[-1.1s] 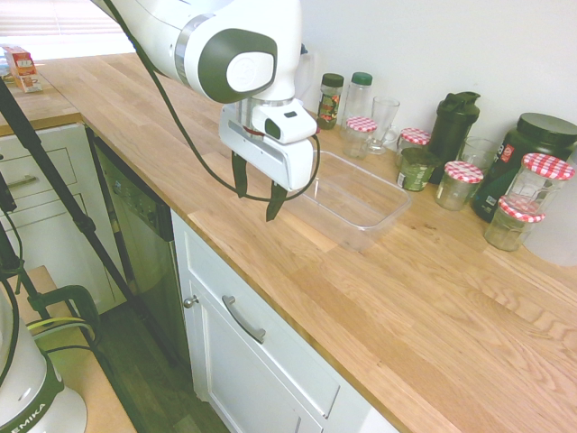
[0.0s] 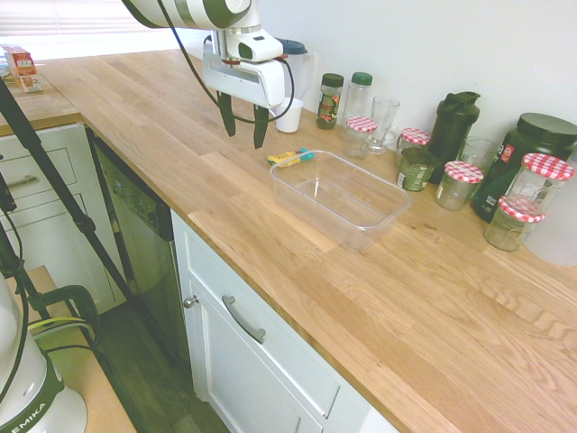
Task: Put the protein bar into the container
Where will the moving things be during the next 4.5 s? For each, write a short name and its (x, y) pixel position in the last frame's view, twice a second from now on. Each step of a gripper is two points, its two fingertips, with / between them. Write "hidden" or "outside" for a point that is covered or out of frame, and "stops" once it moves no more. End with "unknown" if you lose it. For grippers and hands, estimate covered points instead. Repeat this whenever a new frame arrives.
yellow and teal protein bar: (290, 158) (290, 158) (290, 158) (290, 158) (291, 158) (292, 156) (300, 148) (324, 145) (328, 160) (324, 176)
gripper: (260, 144)/(235, 133) (274, 143)/(251, 133) (288, 156)/(266, 146) (290, 160)/(268, 149) (288, 165)/(271, 155) (284, 163)/(275, 158) (285, 140)/(278, 137) (314, 130)/(306, 126) (317, 169)/(310, 164) (312, 184)/(305, 179)

